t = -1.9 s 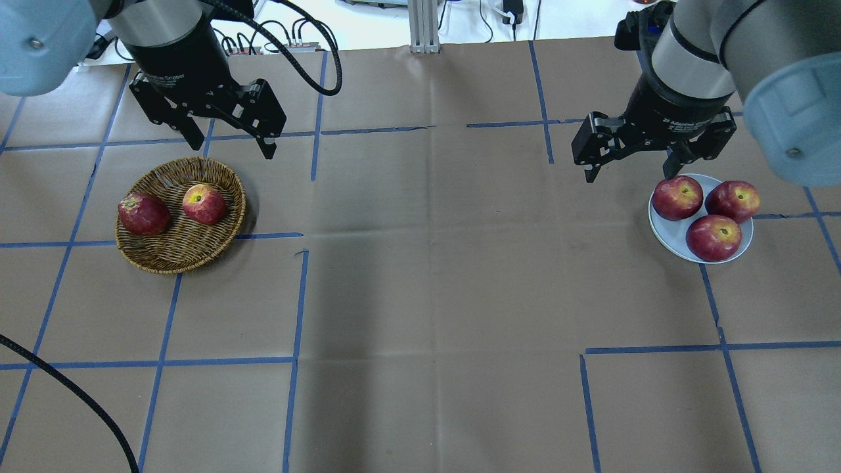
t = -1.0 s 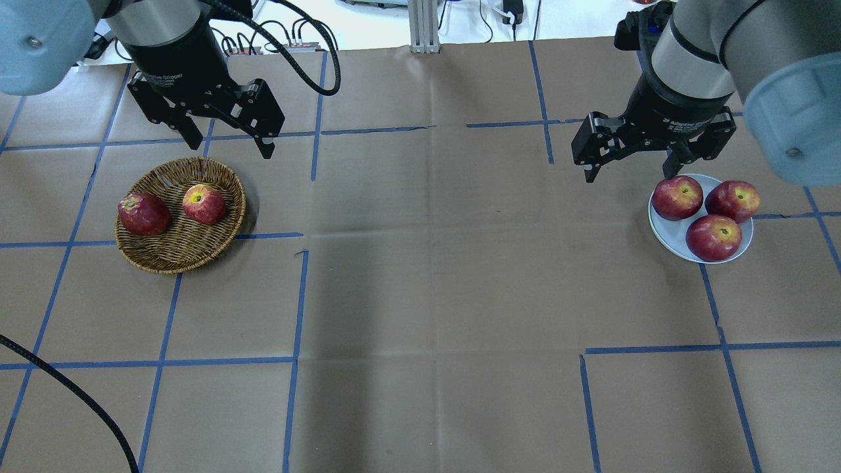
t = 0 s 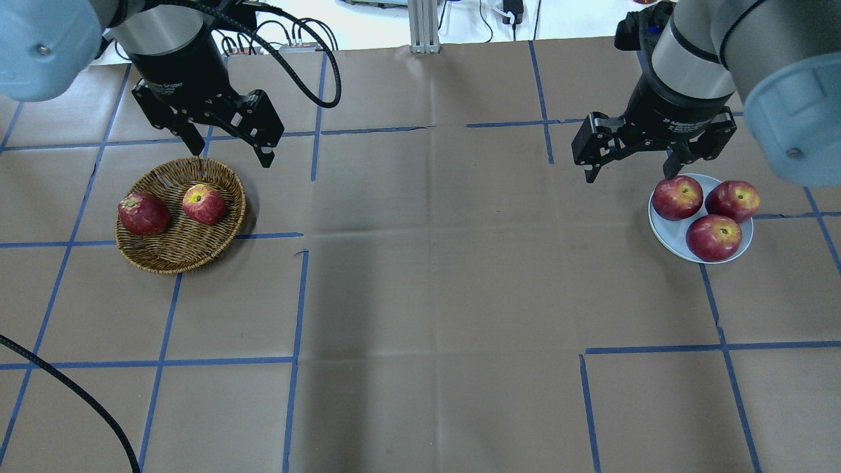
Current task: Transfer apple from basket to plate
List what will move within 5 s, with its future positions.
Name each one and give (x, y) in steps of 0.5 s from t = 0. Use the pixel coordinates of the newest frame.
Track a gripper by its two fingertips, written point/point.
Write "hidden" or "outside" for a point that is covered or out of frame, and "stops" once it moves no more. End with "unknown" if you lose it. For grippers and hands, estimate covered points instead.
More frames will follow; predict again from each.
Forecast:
red-yellow apple: (204, 204) (204, 204) (204, 204) (204, 204) (204, 204) (204, 204) (202, 206) (195, 209) (223, 188) (314, 183) (372, 187)
robot's left gripper: (203, 151)/(267, 162) (171, 175)/(227, 187) (148, 185)/(196, 198) (162, 182)/(204, 194) (179, 181)/(218, 192) (188, 184)/(225, 196) (193, 196)/(226, 208) (195, 205)/(214, 212) (220, 184)/(242, 190) (307, 180)/(332, 185) (385, 192)/(410, 196)

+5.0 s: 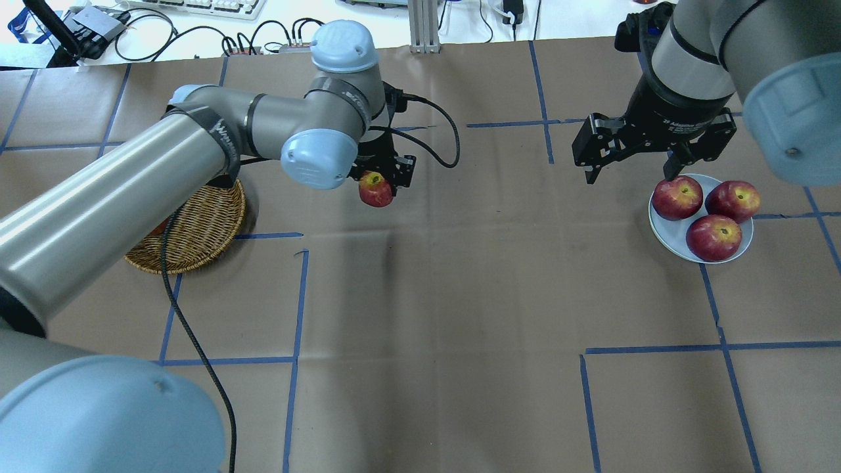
red-yellow apple: (376, 188) (417, 204) (425, 212) stops
robot's left gripper: (389, 193)/(414, 197) (411, 204)/(435, 208) (416, 212)/(440, 216) (411, 208)/(447, 214) (389, 181)/(438, 188) (305, 161)/(368, 165) (267, 156)/(329, 166) (256, 160)/(317, 169) (233, 152)/(294, 159) (221, 143)/(282, 151) (220, 157)/(281, 166)
robot's right gripper: (592, 177)/(664, 175) (591, 177)/(663, 175) (591, 178)/(663, 176) (592, 177)/(664, 176) (592, 177)/(664, 176) (590, 173)/(662, 171) (512, 170)/(579, 169) (431, 181)/(490, 183) (405, 200)/(457, 202) (408, 216)/(455, 218) (408, 217)/(452, 219)

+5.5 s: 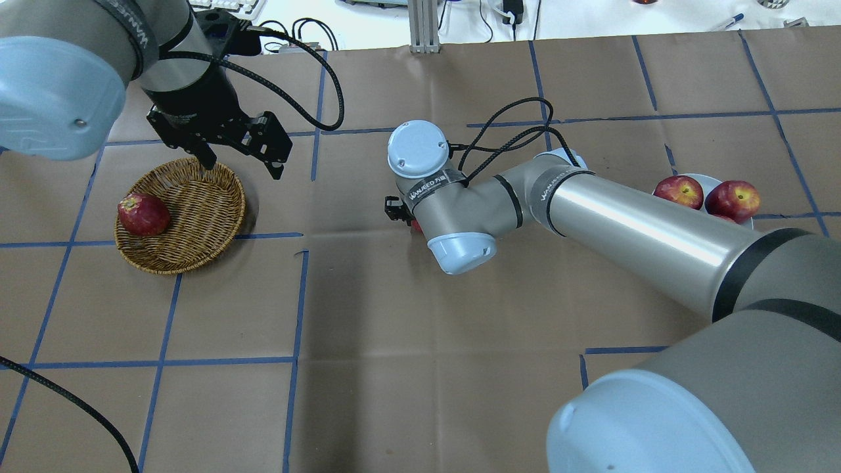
red-yellow apple: (428, 217) (428, 202) (495, 176) (628, 173) (716, 174) (739, 180) (733, 189) (728, 195) stops
robot's right gripper: (411, 218)/(451, 219) (419, 205)/(446, 207) (481, 178)/(509, 179) (606, 179)/(637, 176) (712, 181)/(744, 178) (719, 189)/(748, 187) (710, 199)/(738, 197) (706, 201)/(743, 198) (709, 182)/(762, 178) (701, 140)/(764, 133) (621, 136)/(689, 135)

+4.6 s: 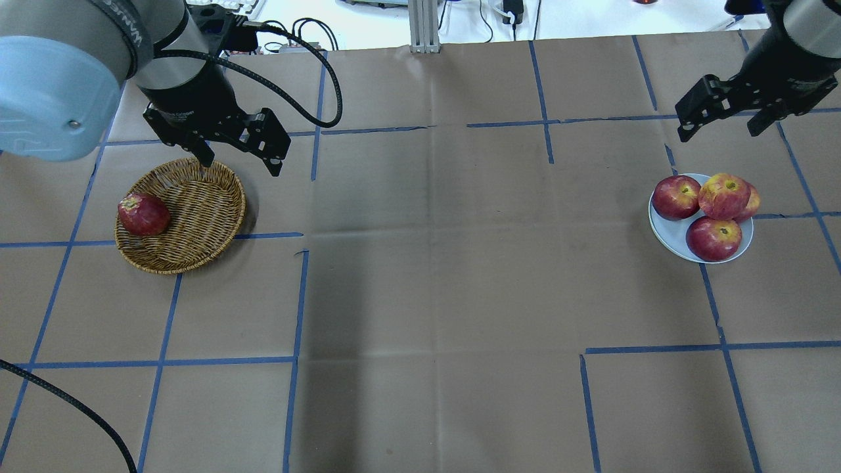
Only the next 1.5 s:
robot's right gripper: (686, 135)/(751, 130) (603, 140)/(672, 139) (598, 154)/(671, 153) (601, 155)/(675, 153)

